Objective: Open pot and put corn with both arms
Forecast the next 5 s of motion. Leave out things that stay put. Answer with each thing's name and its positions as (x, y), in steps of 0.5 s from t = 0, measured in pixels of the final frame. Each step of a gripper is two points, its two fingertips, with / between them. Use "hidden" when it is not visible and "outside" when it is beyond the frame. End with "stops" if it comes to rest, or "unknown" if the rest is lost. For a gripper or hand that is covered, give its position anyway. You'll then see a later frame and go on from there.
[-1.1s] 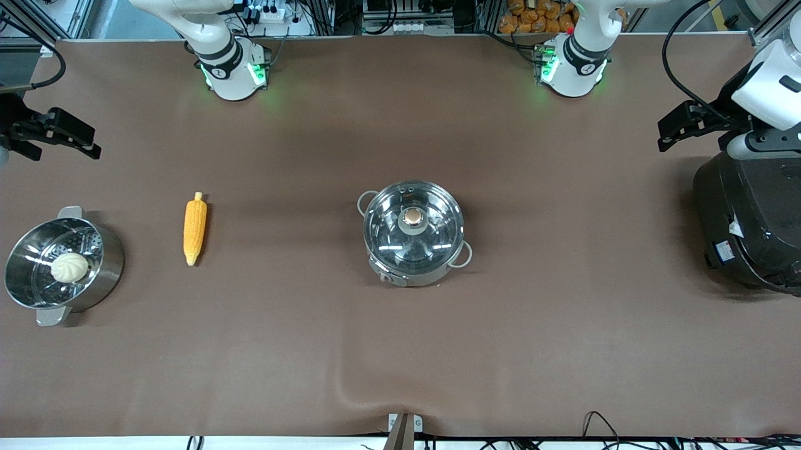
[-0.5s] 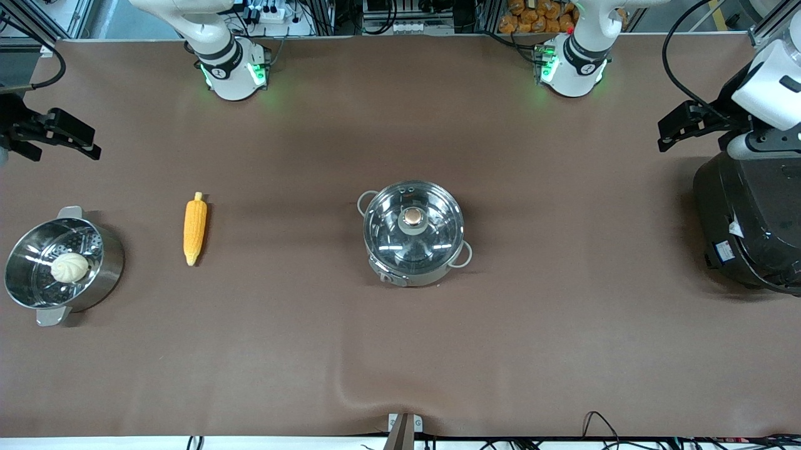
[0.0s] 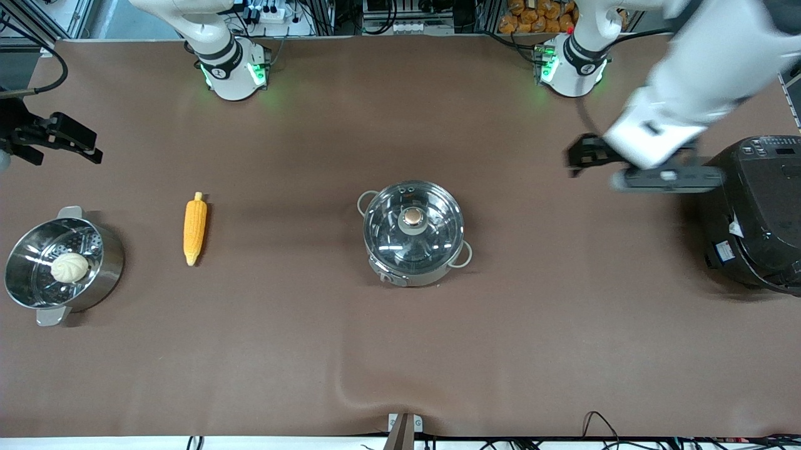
glass pot lid: (413, 225) (413, 225) (413, 225) (413, 225) (413, 225) (413, 225) (413, 225) (413, 225) (413, 225) (421, 225) (480, 224)
robot's left gripper: (576, 173)/(627, 173) (461, 187)/(505, 178) (419, 202)/(458, 188) (408, 218)/(445, 203) (401, 225)/(437, 212) (400, 226)/(433, 214) (402, 227)/(431, 216) (402, 225)/(428, 215) (404, 224)/(422, 217) (404, 225)/(423, 218) (455, 218)/(477, 211)
robot's right gripper: (44, 160)/(98, 158) (61, 179)/(113, 177) (117, 231)/(159, 230) (133, 227)/(168, 229) (166, 230)/(198, 230) (179, 231)/(210, 228) (188, 232)/(203, 230) (176, 229)/(190, 227) (178, 237)/(191, 235) (179, 232)/(192, 229) (185, 235)/(199, 233)

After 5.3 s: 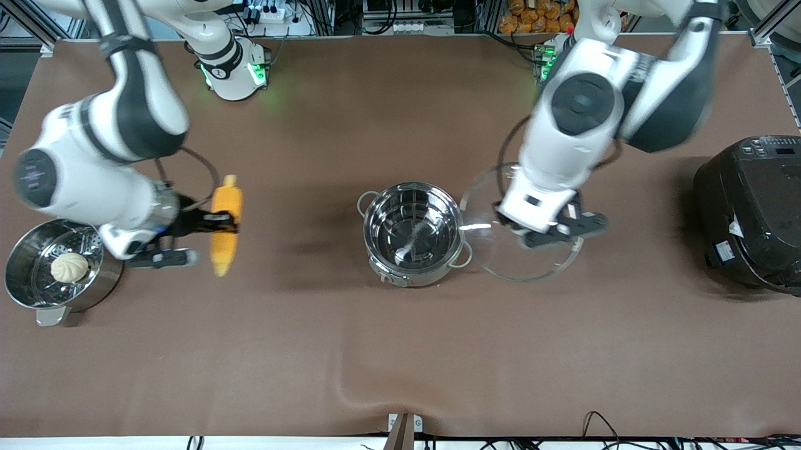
yellow corn cob: (225, 226) (294, 229) (362, 233) (413, 235) stops
glass pot lid: (521, 224) (542, 236) (563, 249) (581, 259) (586, 261) stops
robot's left gripper: (514, 224)/(538, 218) (576, 251)/(598, 246) (566, 257)/(585, 254) (576, 258)/(595, 256) (589, 261)/(607, 259) (587, 262)/(620, 258) (623, 265)/(665, 257) (654, 249)/(703, 239) (682, 201)/(737, 191) (674, 180)/(728, 176) (661, 162)/(715, 160)
robot's right gripper: (222, 229)/(235, 228) (338, 208)/(352, 208) (415, 224)/(427, 227) (403, 236)/(421, 241) (361, 222)/(397, 233) (230, 247)/(273, 251) (135, 211)/(178, 210) (63, 169)/(111, 170) (29, 157)/(82, 158) (31, 156)/(85, 156) (33, 152)/(86, 153)

